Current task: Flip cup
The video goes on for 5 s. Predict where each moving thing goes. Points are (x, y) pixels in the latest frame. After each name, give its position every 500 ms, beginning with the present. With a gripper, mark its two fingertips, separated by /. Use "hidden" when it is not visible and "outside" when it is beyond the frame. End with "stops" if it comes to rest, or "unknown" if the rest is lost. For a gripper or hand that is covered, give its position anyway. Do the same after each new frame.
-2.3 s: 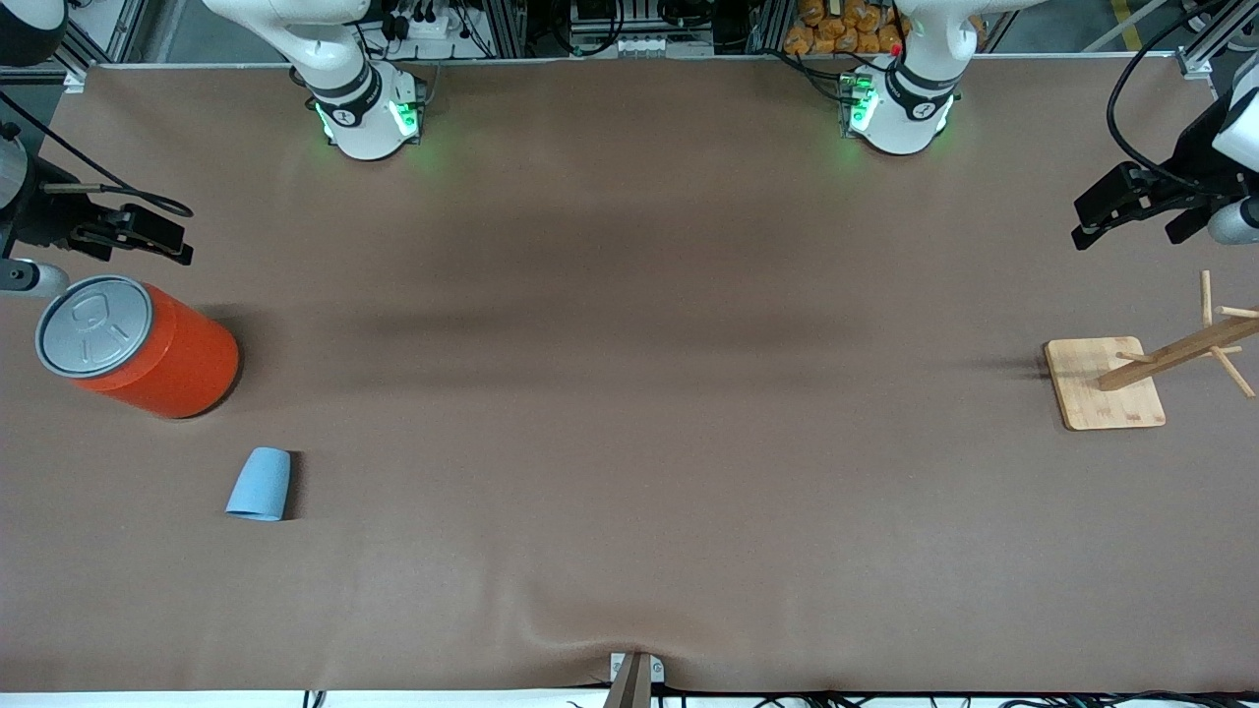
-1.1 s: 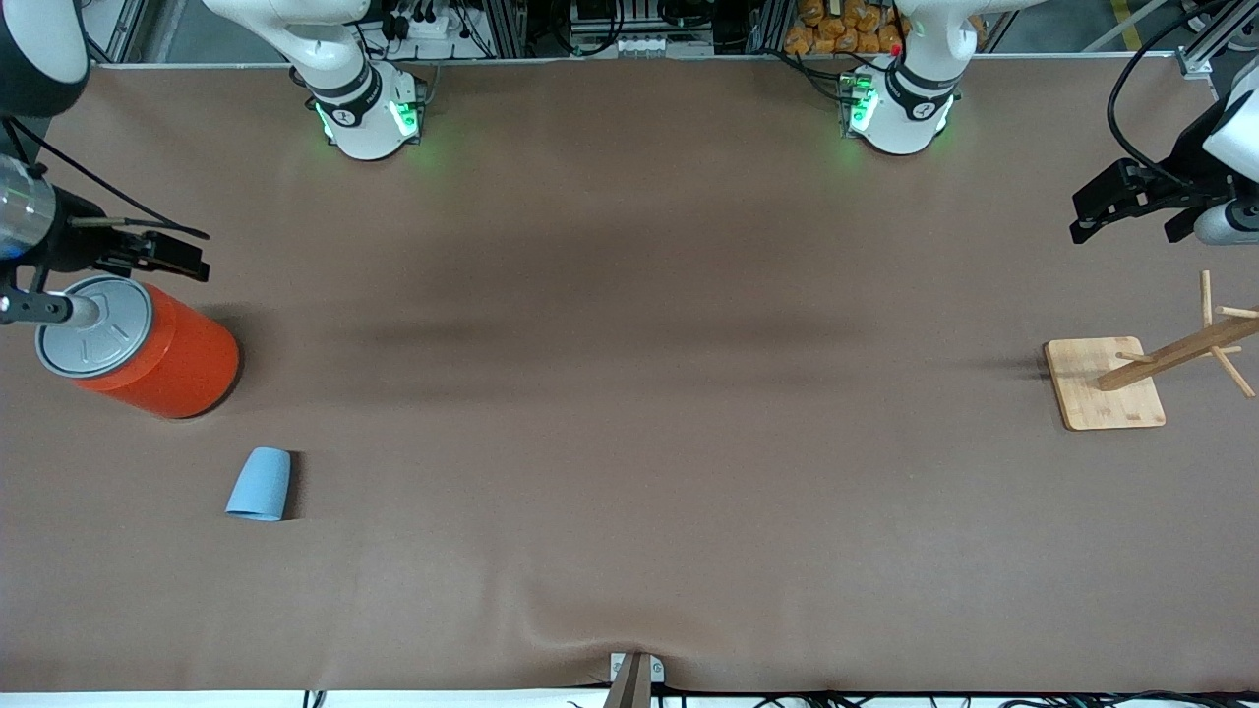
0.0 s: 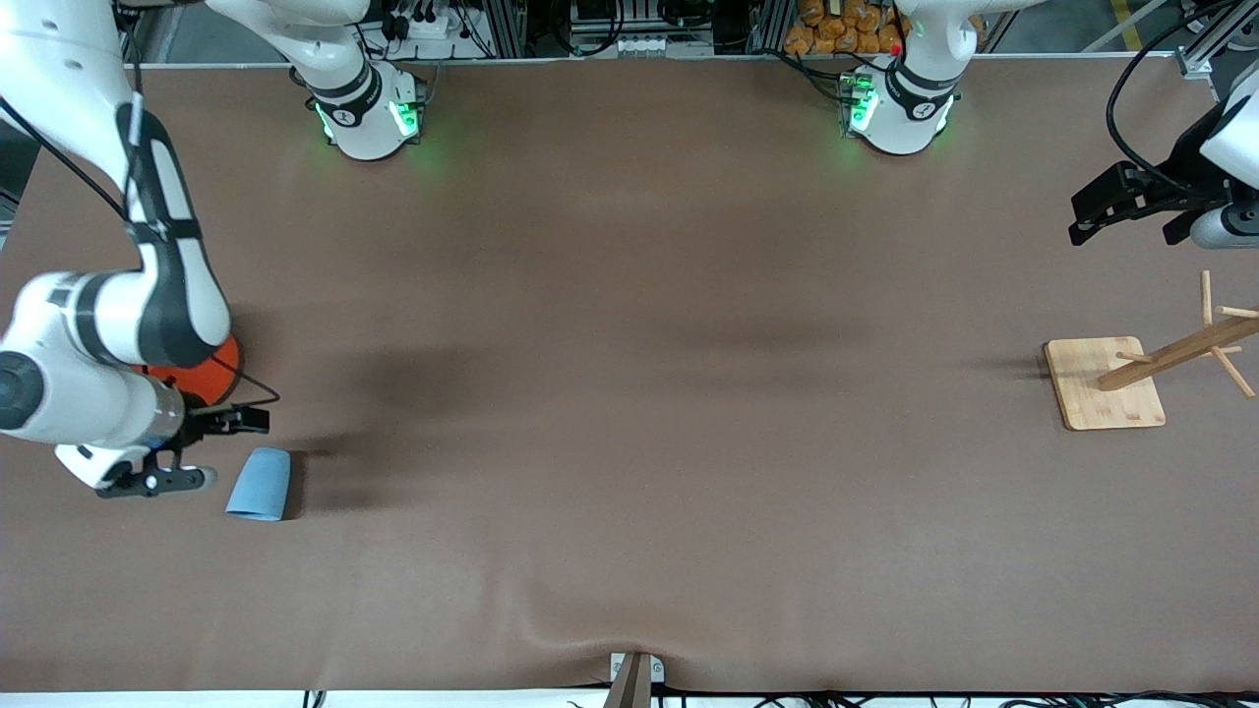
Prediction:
blue cup: (260, 484) (260, 484) (260, 485) (261, 487) (261, 489) (293, 491) (377, 484) (494, 446) (585, 400) (634, 366) (651, 360)
robot's left gripper: (1075, 239)/(1161, 238) (1079, 235)/(1166, 236) (1097, 234)/(1186, 237) (1099, 233)/(1187, 236) (1109, 226)/(1200, 229) (1114, 225)/(1206, 229) (1114, 225)/(1206, 229) (1107, 230)/(1198, 234) (1029, 272)/(1103, 283) (924, 341)/(973, 349) (836, 369)/(871, 369)
robot's right gripper: (202, 435)/(262, 428) (211, 477)/(271, 462) (216, 479)/(271, 472) (222, 499)/(276, 493) (231, 500)/(276, 500) (251, 516)/(298, 511) (360, 513)/(407, 488) (483, 495)/(512, 454) (604, 416)/(614, 375) (649, 377)/(649, 334) (631, 380)/(637, 334)

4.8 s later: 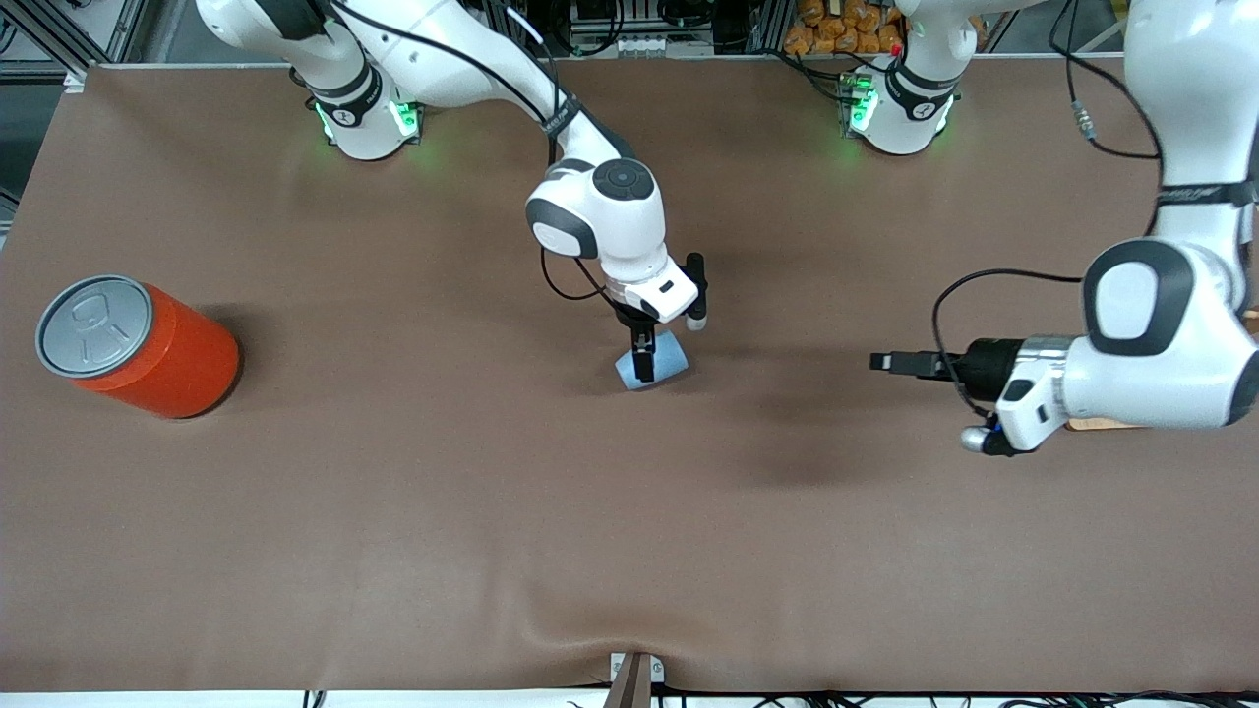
blue cup: (651, 360) (651, 360) (651, 360) (651, 360) (651, 360) (651, 360) (651, 360) (651, 360) (650, 361) (656, 366) (741, 386)
robot's left gripper: (873, 361)/(911, 364) (778, 382)/(813, 380) (723, 369)/(754, 361) (697, 360)/(723, 345) (681, 352)/(705, 334) (673, 351)/(693, 335) (664, 348)/(681, 336) (661, 356)/(674, 345) (661, 360)/(667, 355) (660, 371)/(662, 370) (728, 394)/(729, 394)
robot's right gripper: (648, 379)/(648, 335) (573, 413)/(592, 364) (440, 451)/(489, 409) (360, 443)/(424, 428) (284, 410)/(344, 416) (261, 361)/(319, 368) (298, 315)/(354, 313) (302, 298)/(355, 291) (286, 307)/(340, 302) (222, 326)/(282, 326) (115, 278)/(184, 287)

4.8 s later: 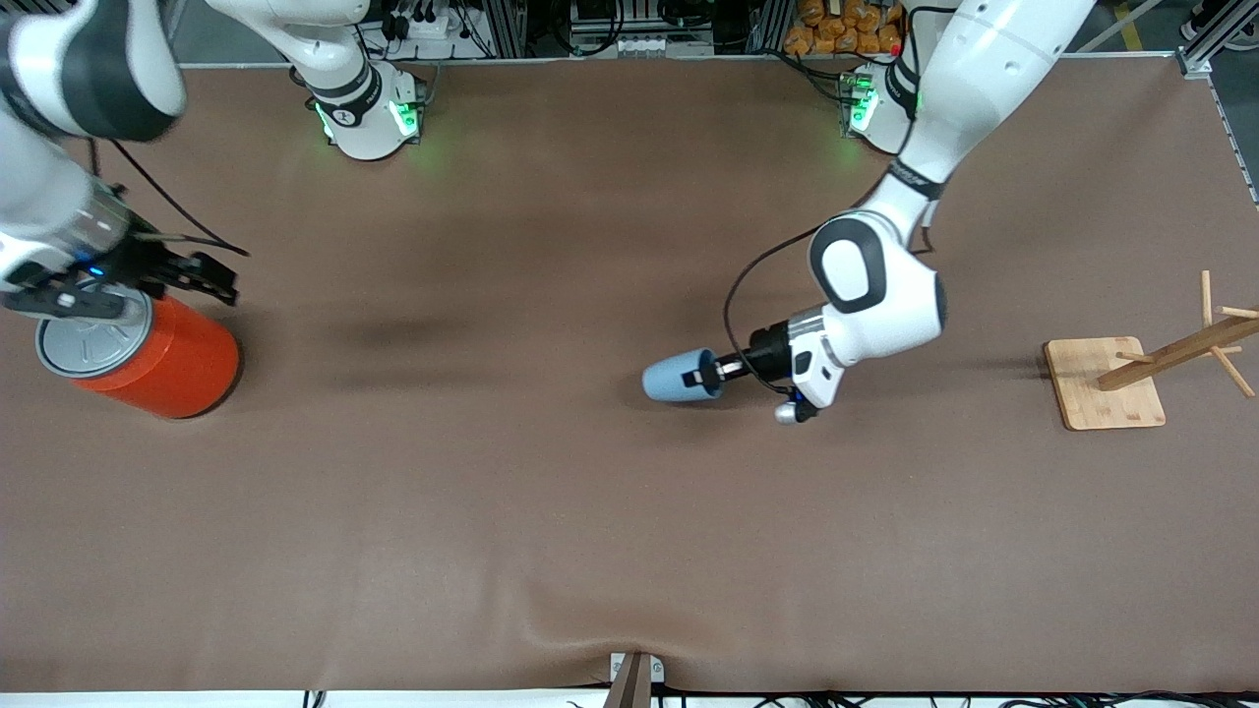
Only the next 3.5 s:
blue cup: (681, 378) (810, 396) (893, 402) (943, 403) (936, 398) stops
robot's left gripper: (683, 381)/(684, 380) (813, 401)/(816, 401) (920, 408)/(923, 408) (933, 404)/(936, 403) (911, 401)/(933, 397) (909, 359)/(974, 358) (987, 316)/(1070, 312) (1022, 267)/(1114, 259)
robot's right gripper: (169, 296)/(234, 301) (66, 263)/(139, 275) (58, 269)/(134, 276) (58, 264)/(139, 255) (44, 259)/(126, 255) (64, 249)/(142, 253) stops

